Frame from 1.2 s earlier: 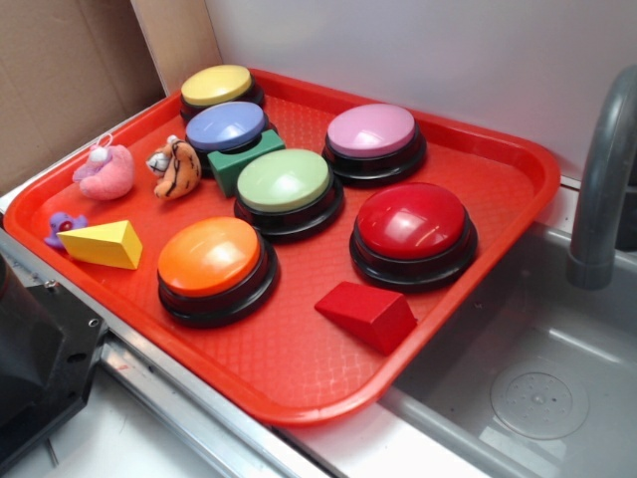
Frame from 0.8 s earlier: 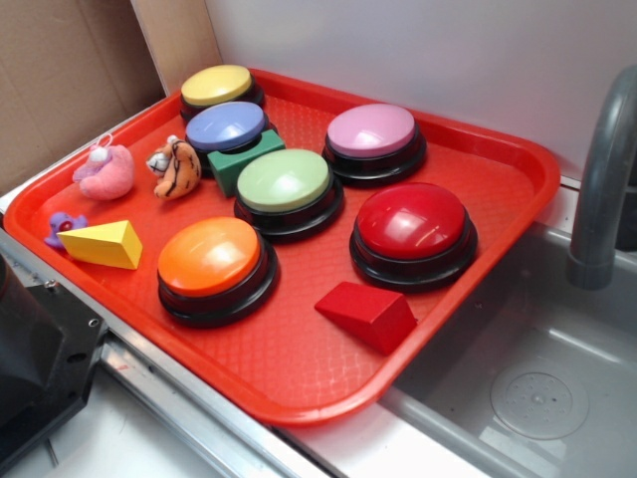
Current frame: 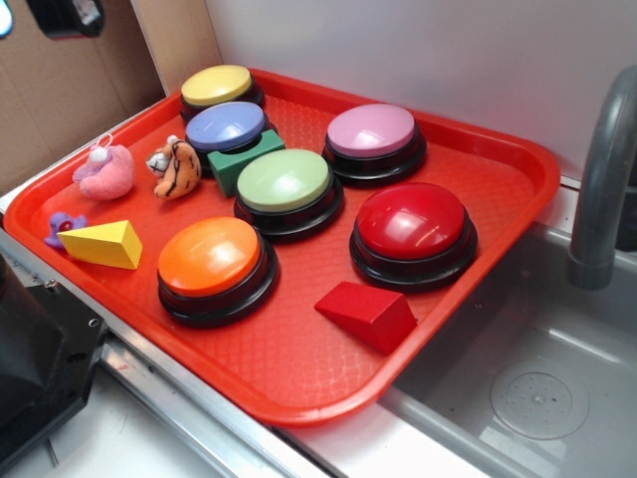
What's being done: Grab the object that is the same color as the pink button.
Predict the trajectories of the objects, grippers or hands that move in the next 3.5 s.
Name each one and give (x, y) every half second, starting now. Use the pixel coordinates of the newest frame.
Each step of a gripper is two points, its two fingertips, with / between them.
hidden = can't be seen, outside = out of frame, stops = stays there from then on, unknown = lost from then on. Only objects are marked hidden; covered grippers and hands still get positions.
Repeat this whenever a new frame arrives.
pink plush toy: (105, 172) (105, 172) (105, 172) (115, 167) (123, 162) (113, 141) (99, 103) (88, 73)
robot's right gripper: (5, 45)/(80, 44) (7, 101)/(83, 84) (36, 152)/(106, 132) (65, 182)/(131, 162) (84, 188)/(139, 167) (105, 182)/(138, 167) (72, 138)/(110, 129) (118, 81)/(154, 76)

